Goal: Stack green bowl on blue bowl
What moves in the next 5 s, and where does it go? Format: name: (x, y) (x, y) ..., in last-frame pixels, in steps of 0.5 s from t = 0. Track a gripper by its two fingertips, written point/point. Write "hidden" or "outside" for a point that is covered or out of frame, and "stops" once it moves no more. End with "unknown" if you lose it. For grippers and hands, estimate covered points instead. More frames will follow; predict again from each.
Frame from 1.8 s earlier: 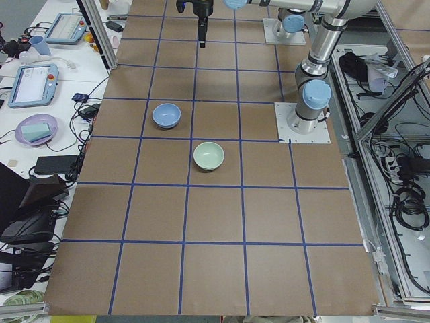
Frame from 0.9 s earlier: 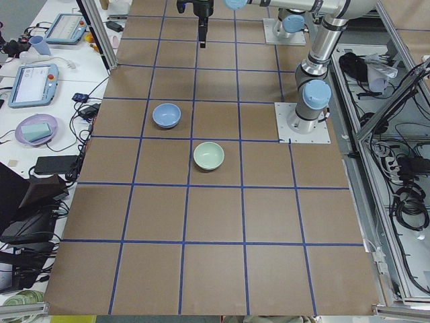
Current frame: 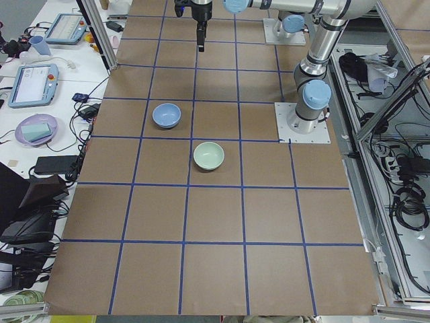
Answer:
robot's left gripper: (202, 52)/(203, 39) (200, 89)/(202, 73) (202, 127)/(205, 109) (205, 155)/(208, 137) (206, 170)/(208, 151) (208, 175)/(210, 157) (210, 177)/(211, 158) (210, 177)/(211, 159) (210, 175)/(211, 162) (210, 170)/(211, 167) (210, 169)/(210, 167)

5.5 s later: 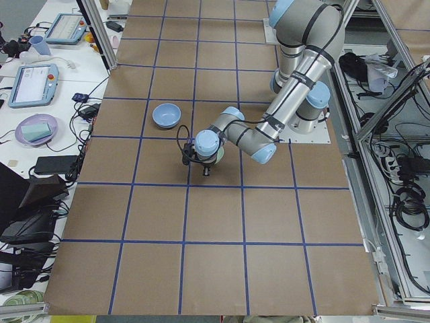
green bowl: (208, 152) (194, 133) (179, 114) (168, 102) (167, 105) (165, 108) (166, 111) stops
robot's left gripper: (208, 167)/(208, 164) (193, 149)/(193, 147) (174, 126)/(174, 123) (166, 113)/(166, 111) (165, 115)/(165, 113) (166, 117)/(166, 115) (166, 120)/(166, 117) (166, 122)/(165, 115) (165, 123)/(163, 105) (166, 106)/(165, 88) (174, 72)/(174, 57)

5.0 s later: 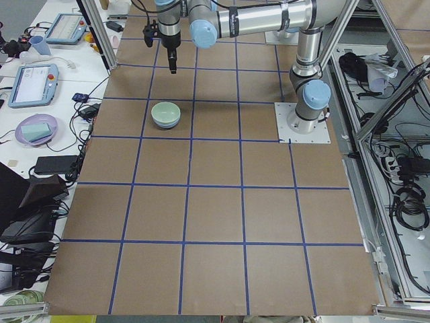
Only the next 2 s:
robot's left gripper: (174, 73)/(173, 58) (187, 56)/(187, 42) (195, 51)/(196, 37) stops

